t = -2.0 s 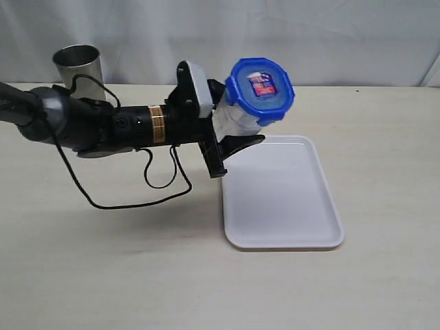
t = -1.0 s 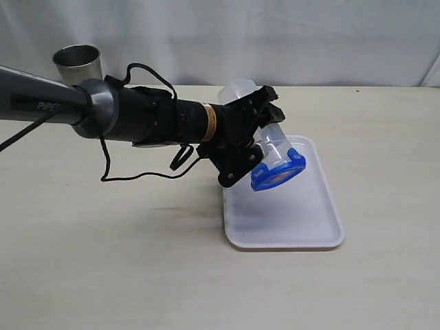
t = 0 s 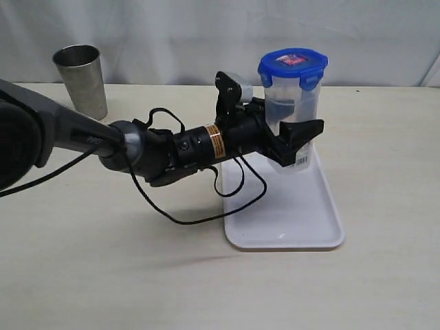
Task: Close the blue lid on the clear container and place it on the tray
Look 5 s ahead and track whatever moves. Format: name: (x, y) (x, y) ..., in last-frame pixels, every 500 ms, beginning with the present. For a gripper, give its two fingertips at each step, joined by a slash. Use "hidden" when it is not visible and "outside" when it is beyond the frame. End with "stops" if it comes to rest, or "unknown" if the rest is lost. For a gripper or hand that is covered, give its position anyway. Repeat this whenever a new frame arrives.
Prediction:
clear container with blue lid: (292, 107) (291, 153) (290, 154) (289, 156) (283, 155) stops
robot's left gripper: (299, 104)/(325, 123) (294, 151)/(315, 176) (295, 152)/(315, 178) (290, 147)/(316, 183) (278, 147)/(299, 185) (259, 150)/(271, 187) (232, 135)/(239, 160) (214, 123)/(214, 123) (155, 74)/(155, 74) (81, 66)/(81, 66) (131, 50)/(131, 50)

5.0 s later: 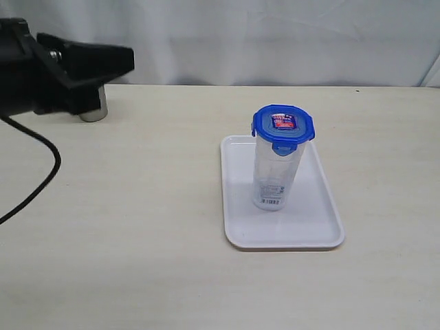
robot's left gripper: (131, 50)/(131, 50) (94, 45)/(94, 45) outside outside outside outside stops

